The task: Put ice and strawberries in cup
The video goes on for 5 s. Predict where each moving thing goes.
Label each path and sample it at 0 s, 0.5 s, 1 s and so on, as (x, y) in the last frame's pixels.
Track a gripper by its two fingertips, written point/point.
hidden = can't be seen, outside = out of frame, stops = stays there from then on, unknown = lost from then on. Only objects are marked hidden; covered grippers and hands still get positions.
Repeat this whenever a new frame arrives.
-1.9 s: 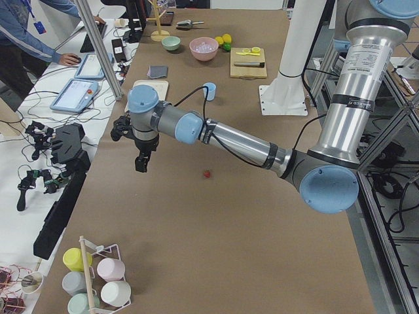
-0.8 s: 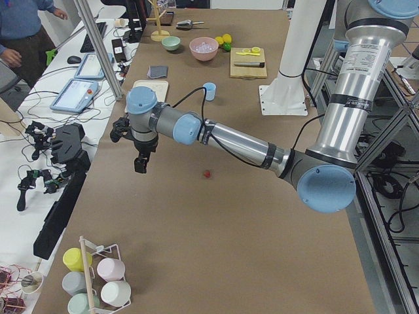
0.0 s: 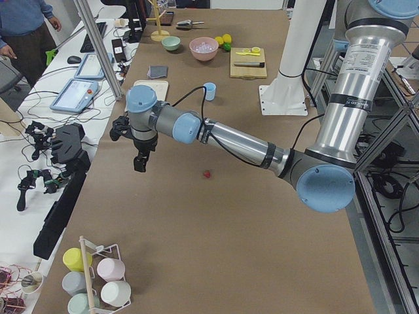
clear ice cube: (204, 48) (204, 48) (204, 48) (204, 48) (204, 48) (204, 48) (204, 48) (204, 48) (200, 46) (196, 43) (192, 41)
robot's left gripper: (143, 171)/(152, 152) (142, 169)/(152, 150) (141, 167)/(151, 148) (136, 166)/(146, 148) (134, 166)/(145, 148) (134, 166)/(144, 148) (135, 167)/(145, 149) (136, 169)/(146, 151) stops
robot's right gripper: (193, 5)/outside (193, 12)/(192, 8) (196, 28)/(196, 23) (202, 40)/(200, 36) (203, 46)/(201, 41) (205, 50)/(203, 44) (205, 51)/(203, 47) (204, 50)/(203, 47) (199, 41)/(198, 39) (191, 34)/(191, 32) (191, 41)/(190, 39)

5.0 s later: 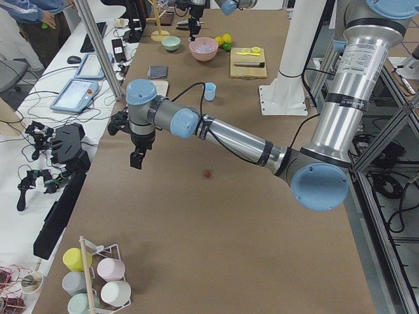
clear ice cube: (192, 41) (197, 54) (201, 67) (206, 80) hidden hidden hidden hidden hidden hidden hidden
robot's left gripper: (139, 168)/(149, 150) (140, 168)/(150, 150) (140, 170)/(150, 152) (142, 172)/(150, 152) (143, 175)/(150, 155) (144, 177)/(151, 157) (145, 179)/(152, 158) (144, 178)/(151, 158) (142, 174)/(150, 154) (142, 172)/(150, 152) (141, 170)/(149, 151)
robot's right gripper: (191, 41)/(190, 40) (193, 58)/(191, 57) (200, 73)/(198, 71) (205, 81)/(203, 79) (207, 82)/(204, 80) (207, 83)/(204, 81) (209, 78)/(201, 74) (199, 60)/(191, 56) (189, 42)/(184, 38) (193, 36)/(189, 32) (199, 41)/(195, 35)

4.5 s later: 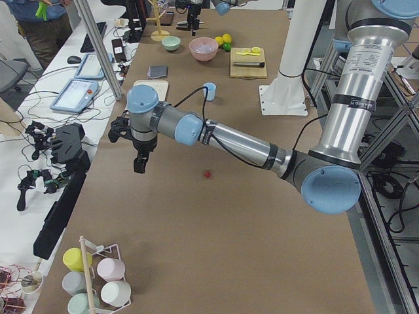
clear ice cube: (206, 50) (206, 50) (206, 50) (206, 50) (206, 50) (206, 50) (204, 48) (201, 45) (199, 42) (192, 40) (189, 45)
robot's right gripper: (192, 36)/(188, 31) (199, 41)/(195, 35) (202, 45)/(198, 39) (203, 48)/(199, 42) (205, 51)/(201, 46) (207, 53)/(203, 49) (206, 54)/(203, 51) (204, 51)/(202, 50) (199, 43)/(198, 42) (192, 37)/(191, 36) (189, 43)/(187, 42)

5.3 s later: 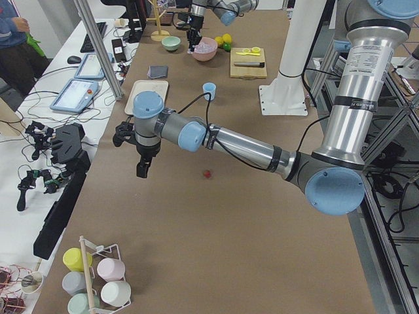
clear ice cube: (191, 52) (196, 62) (202, 73) (206, 80) (206, 82) hidden hidden hidden hidden hidden hidden
robot's left gripper: (144, 177)/(152, 157) (146, 179)/(155, 160) (150, 183)/(158, 163) (153, 186)/(160, 166) (153, 187)/(160, 168) (152, 186)/(160, 166) (150, 183)/(158, 163) (150, 177)/(159, 158) (150, 171)/(160, 153) (150, 169)/(159, 150) (152, 168)/(162, 149)
robot's right gripper: (190, 51)/(189, 50) (198, 66)/(196, 65) (203, 76)/(201, 74) (205, 80)/(203, 79) (206, 82)/(204, 81) (208, 81)/(203, 78) (203, 72)/(196, 67) (194, 55)/(188, 52) (198, 44)/(193, 40) (202, 39)/(199, 34) (201, 40)/(199, 33)

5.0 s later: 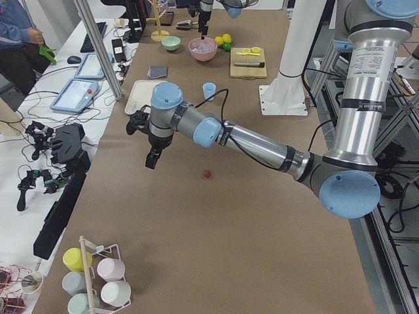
clear ice cube: (203, 48) (203, 48) (203, 48) (203, 48) (203, 48) (203, 48) (202, 48) (201, 47) (199, 43) (196, 41) (190, 41)
robot's right gripper: (201, 40)/(199, 33) (202, 45)/(200, 37) (204, 47)/(201, 40) (205, 49)/(202, 42) (204, 49)/(202, 44) (203, 48)/(201, 43) (202, 48)/(200, 43) (200, 47)/(199, 44) (199, 45)/(198, 42) (195, 40)/(194, 38) (189, 40)/(187, 38)

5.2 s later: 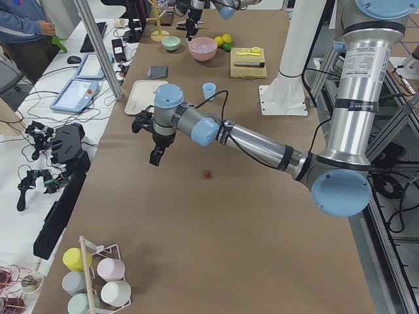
clear ice cube: (188, 41) (194, 54) (199, 65) (203, 74) (206, 82) hidden hidden hidden hidden hidden hidden
robot's left gripper: (156, 165)/(166, 148) (156, 165)/(166, 148) (157, 165)/(167, 148) (158, 167)/(168, 150) (159, 168)/(169, 151) (159, 168)/(169, 151) (160, 165)/(170, 147) (159, 155)/(169, 138) (161, 147)/(171, 132) (164, 154)/(173, 139) (169, 162)/(177, 147)
robot's right gripper: (188, 41)/(186, 39) (192, 51)/(190, 50) (200, 66)/(197, 64) (204, 77)/(201, 75) (205, 83)/(202, 81) (207, 84)/(203, 81) (202, 73)/(194, 68) (190, 51)/(182, 46) (186, 33)/(179, 29) (186, 24)/(181, 20) (186, 22)/(181, 18)

